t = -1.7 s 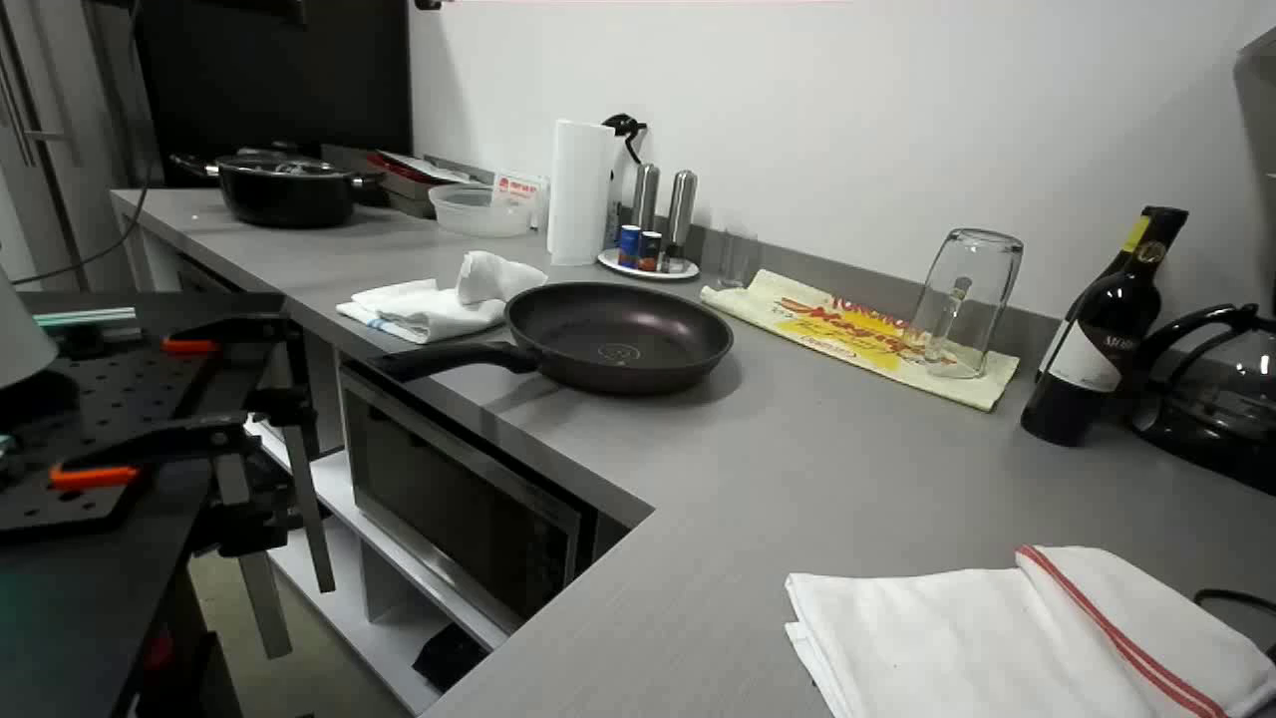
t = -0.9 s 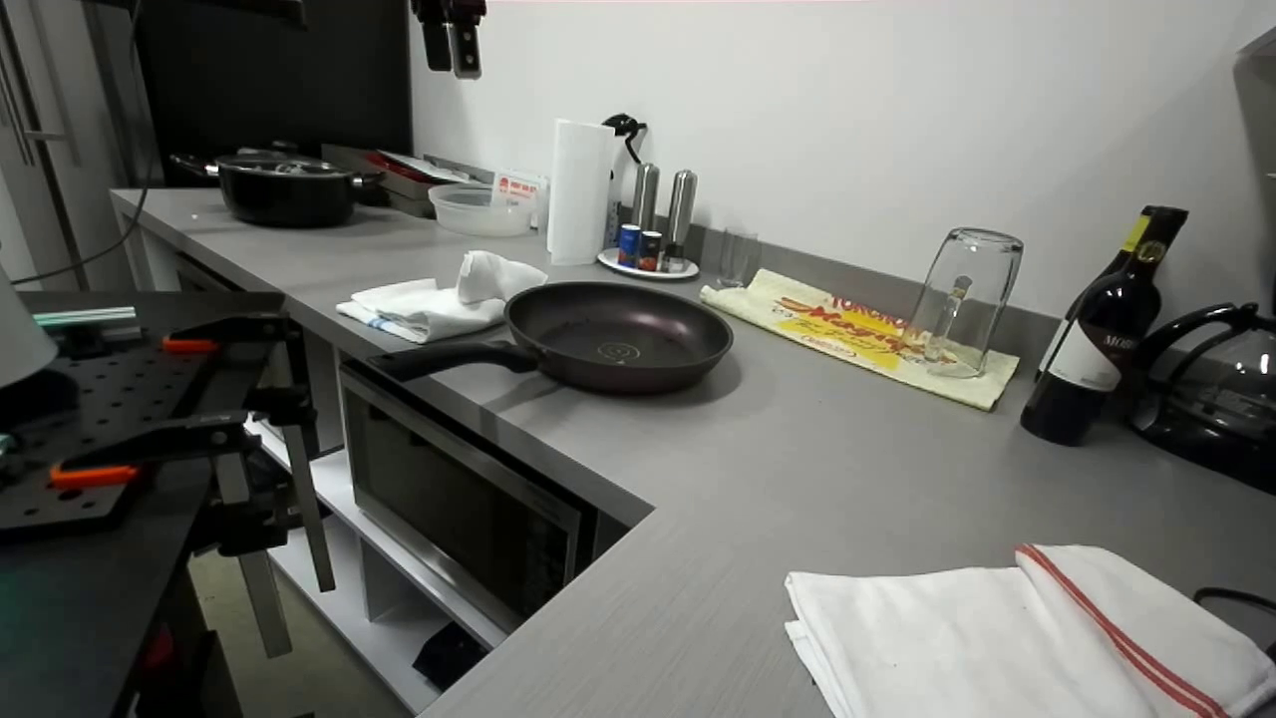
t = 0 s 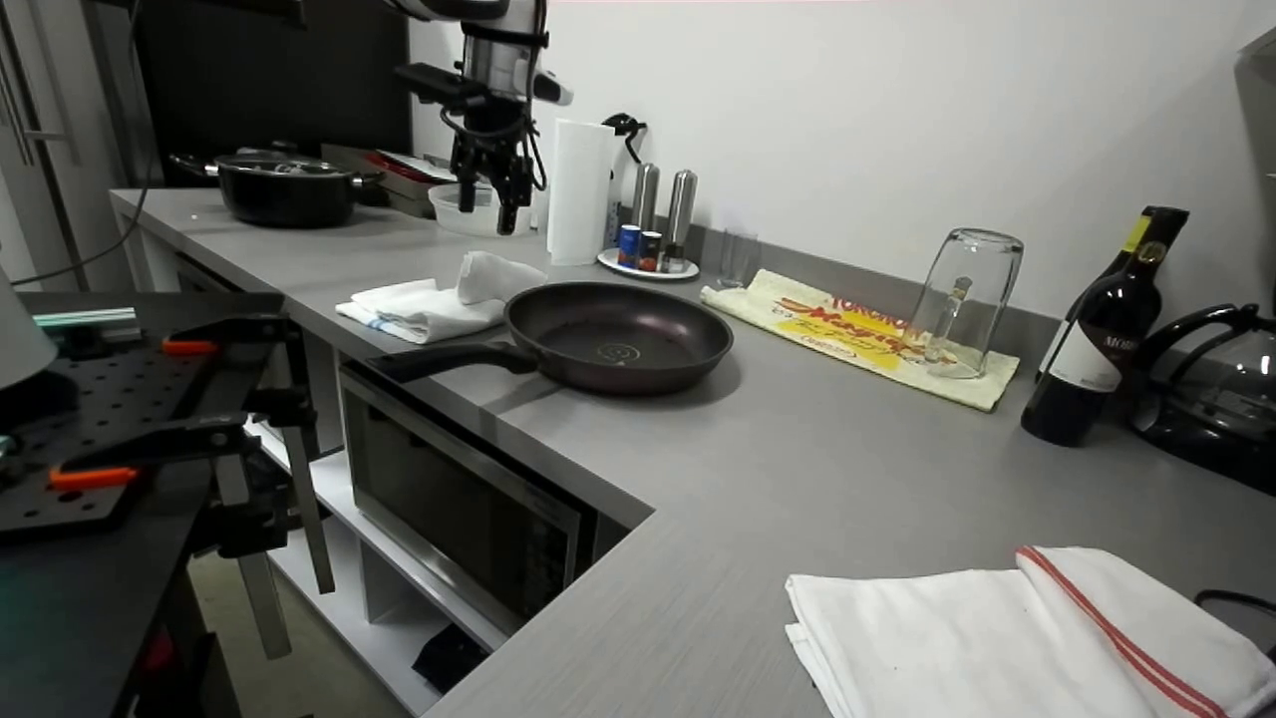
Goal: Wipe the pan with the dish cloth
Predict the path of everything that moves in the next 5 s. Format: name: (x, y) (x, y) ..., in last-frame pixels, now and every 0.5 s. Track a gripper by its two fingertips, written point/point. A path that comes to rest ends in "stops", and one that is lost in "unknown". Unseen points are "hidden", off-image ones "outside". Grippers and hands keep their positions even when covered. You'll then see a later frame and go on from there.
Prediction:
crumpled white dish cloth: (496, 277) (496, 277) (496, 277) (496, 278) (497, 281) (501, 278) (526, 250) (568, 223) (594, 239) (585, 262) (581, 287)
gripper: (504, 234)/(468, 214) (514, 249)/(478, 226) (504, 260)/(467, 239) (495, 300)/(455, 280) (500, 301)/(474, 289) (499, 294)/(491, 290) (516, 267)/(509, 264) (558, 227)/(550, 224) (581, 255)/(574, 251) (568, 272)/(563, 267) (560, 302)/(556, 295)

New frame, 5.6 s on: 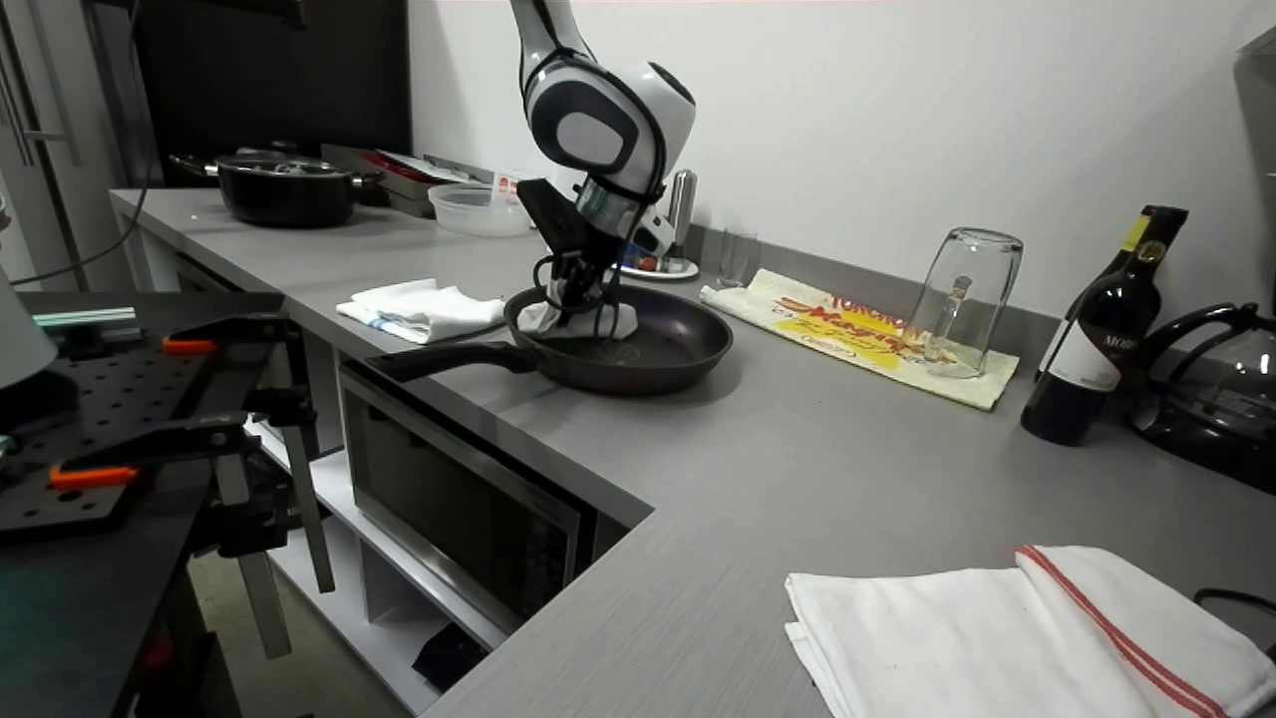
crumpled white dish cloth: (576, 317) (579, 314) (582, 313) (602, 322) (635, 334) (690, 346) (729, 344) (742, 296) (652, 247) (571, 231) (496, 225)
dark frying pan: (596, 341) (596, 341) (596, 341) (596, 341) (596, 341) (611, 345) (633, 351) stops
gripper: (558, 326)/(554, 319) (560, 315)/(556, 308) (562, 322)/(558, 315) (580, 330)/(575, 324) (617, 350)/(610, 345) (683, 376)/(674, 374) (737, 382)/(726, 383) (745, 309)/(736, 313) (647, 262)/(639, 264) (541, 209)/(535, 208) (489, 240)/(483, 237)

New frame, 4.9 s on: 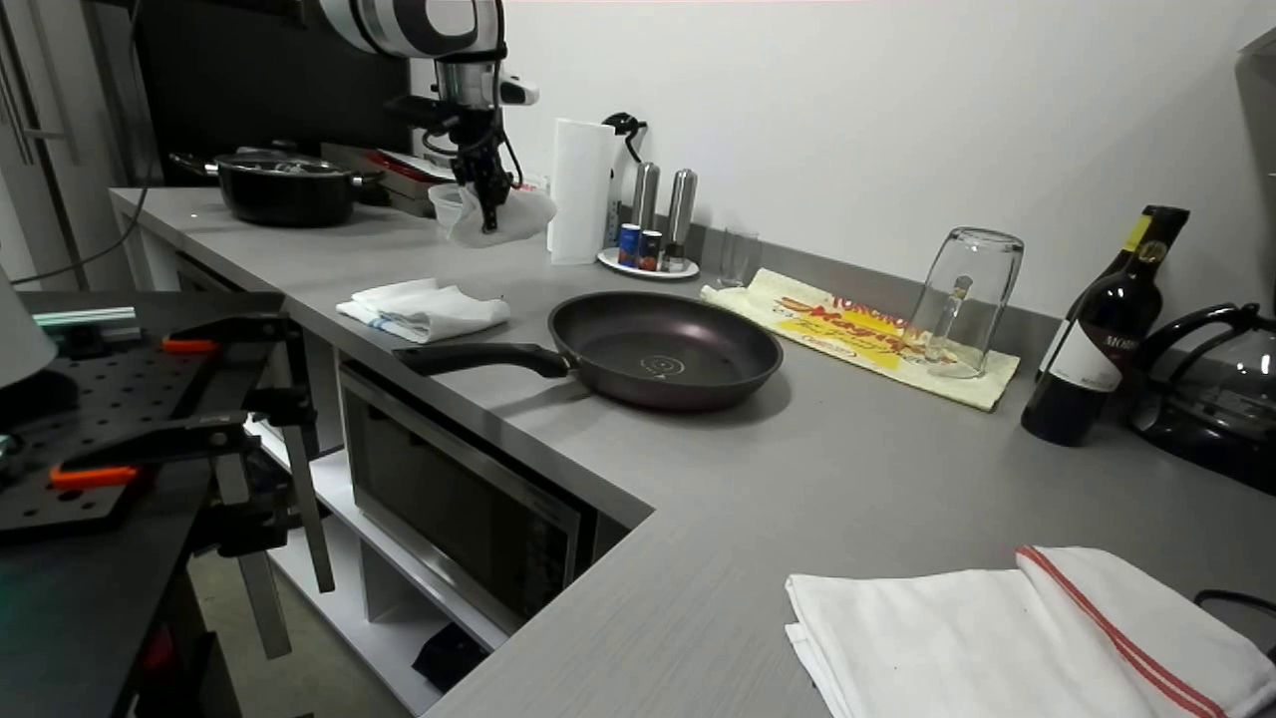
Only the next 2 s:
crumpled white dish cloth: (500, 217) (504, 259) (503, 277) stops
gripper: (490, 233)/(485, 231) (496, 270)/(490, 267) (498, 288)/(489, 283) (488, 215)/(458, 201) (460, 142)/(414, 125)

